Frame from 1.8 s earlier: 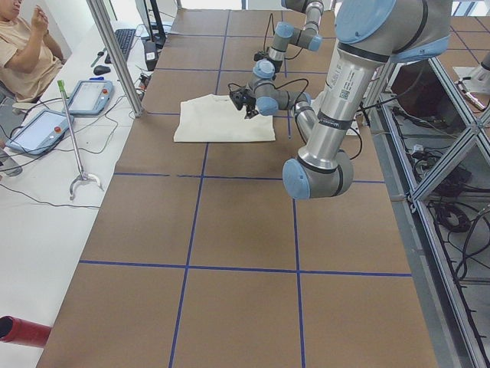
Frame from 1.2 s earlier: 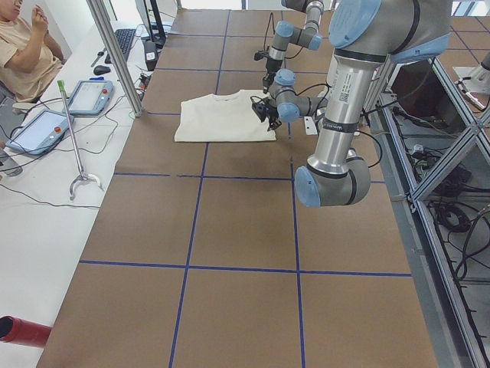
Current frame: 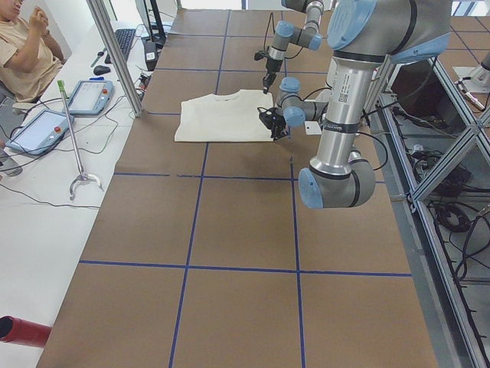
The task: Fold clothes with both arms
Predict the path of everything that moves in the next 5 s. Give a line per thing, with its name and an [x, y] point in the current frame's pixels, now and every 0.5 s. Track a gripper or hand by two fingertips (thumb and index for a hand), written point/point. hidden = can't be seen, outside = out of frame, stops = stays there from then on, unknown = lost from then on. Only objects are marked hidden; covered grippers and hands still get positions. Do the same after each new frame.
cream shirt: [224, 119] [229, 117] [234, 115] [235, 114] [232, 115] [230, 115] [227, 115] [225, 116] stops
robot's left gripper: [274, 140]/[272, 139] [274, 137]/[274, 137] [277, 125]/[277, 125] [287, 104]/[287, 104] [259, 108]/[259, 108] [232, 115]/[232, 115] [213, 122]/[213, 122] [205, 125]/[204, 125] [201, 127]/[200, 123] [210, 132]/[209, 132] [217, 130]/[218, 130]
robot's right gripper: [264, 94]/[265, 94] [265, 93]/[265, 93] [267, 89]/[267, 89] [278, 76]/[278, 76] [250, 78]/[250, 78] [227, 87]/[227, 87] [218, 92]/[218, 92] stops

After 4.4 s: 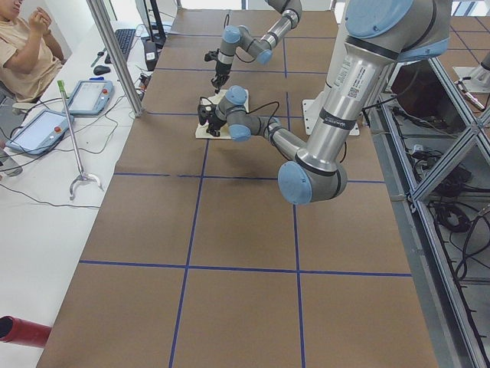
human hand on the left: [34, 11]/[41, 9] [35, 11]/[38, 7] [36, 11]/[36, 5] [30, 12]/[30, 6] [19, 13]/[20, 8] [15, 14]/[17, 10] [24, 13]/[30, 10] [32, 12]/[40, 11] [32, 12]/[42, 13] [32, 12]/[43, 14] [32, 13]/[44, 16]
human hand on the right: [41, 12]/[38, 8] [39, 11]/[35, 5] [36, 9]/[32, 3] [34, 9]/[29, 3] [32, 10]/[27, 4] [31, 10]/[26, 4] [33, 10]/[29, 4] [35, 10]/[30, 4] [33, 11]/[27, 6] [31, 12]/[23, 7] [30, 13]/[22, 10]
robot's left gripper: [207, 132]/[207, 132] [216, 130]/[216, 130] [226, 131]/[226, 131] [235, 128]/[235, 128] [244, 131]/[244, 131] [245, 120]/[245, 120] [236, 115]/[236, 115] [234, 126]/[234, 126] [235, 131]/[235, 131] [236, 134]/[236, 134] [227, 142]/[227, 142]
robot's right gripper: [217, 93]/[217, 93] [217, 93]/[217, 93] [216, 93]/[217, 93] [217, 93]/[217, 93] [216, 93]/[216, 93] [215, 92]/[215, 92] [210, 91]/[217, 87] [210, 89]/[219, 84] [210, 89]/[219, 84] [210, 89]/[219, 84] [209, 78]/[218, 73]

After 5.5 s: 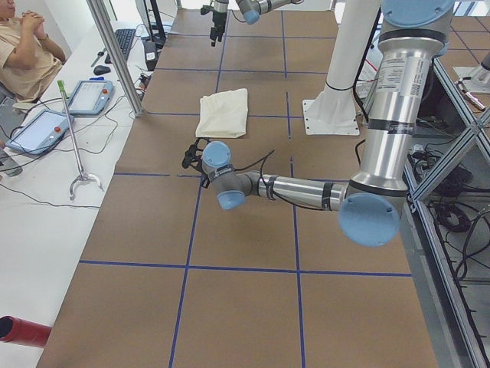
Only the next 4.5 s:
human hand on the left: [32, 15]/[43, 18] [33, 16]/[44, 20] [33, 17]/[44, 21] [39, 23]/[50, 27] [46, 30]/[58, 34] [50, 41]/[62, 46] [53, 53]/[64, 58] [54, 59]/[64, 64] stops
human hand on the right: [31, 15]/[24, 13] [31, 16]/[25, 15] [32, 17]/[26, 17] [38, 23]/[33, 23] [46, 30]/[41, 29] [52, 42]/[46, 41] [55, 54]/[50, 54] [56, 58]/[50, 60] stops
robot's left gripper: [208, 178]/[208, 178] [184, 222]/[184, 222] [178, 256]/[184, 245] [226, 294]/[233, 265] [238, 281]/[243, 252] [234, 260]/[235, 232] [231, 247]/[234, 219] [233, 236]/[239, 210] [238, 240]/[243, 216] [243, 240]/[247, 216]
robot's right gripper: [213, 46]/[219, 41] [221, 19]/[223, 13] [234, 14]/[233, 8] [242, 12]/[242, 5] [243, 10]/[243, 3] [244, 11]/[243, 4] [244, 11]/[243, 5] [243, 14]/[242, 7] [249, 15]/[246, 7] [251, 16]/[249, 9]

